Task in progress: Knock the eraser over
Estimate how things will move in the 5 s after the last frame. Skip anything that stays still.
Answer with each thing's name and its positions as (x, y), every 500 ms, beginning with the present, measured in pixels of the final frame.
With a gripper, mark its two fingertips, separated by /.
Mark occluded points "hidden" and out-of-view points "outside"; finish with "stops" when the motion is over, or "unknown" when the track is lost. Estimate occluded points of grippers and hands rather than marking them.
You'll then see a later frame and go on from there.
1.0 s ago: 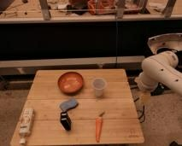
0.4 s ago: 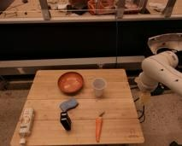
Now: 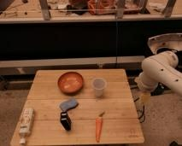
robot's right gripper: (139, 106)/(133, 86) (139, 106)/(133, 86) (132, 107)/(126, 87) (127, 110)/(119, 89) (118, 114)/(108, 94) (112, 118)/(101, 98) (109, 121)/(97, 101) (105, 124)/(93, 104) (103, 126)/(90, 106) (100, 128)/(87, 109) (98, 128)/(85, 110)

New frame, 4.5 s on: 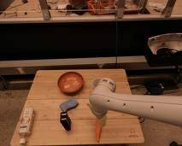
black eraser with white stripes: (66, 121) (66, 121) (66, 121) (66, 121) (66, 121) (66, 121) (66, 121) (65, 121) (59, 122) (52, 130) (52, 130)
robot's right gripper: (100, 128)/(87, 109) (98, 128)/(85, 110) (92, 124)/(85, 115) (86, 120)/(85, 119) (83, 120)/(82, 119) (79, 121)/(79, 120) (75, 120)/(74, 119) (70, 122)/(69, 121) (67, 122)/(66, 122) (63, 123)/(62, 122) (59, 129)/(58, 128)

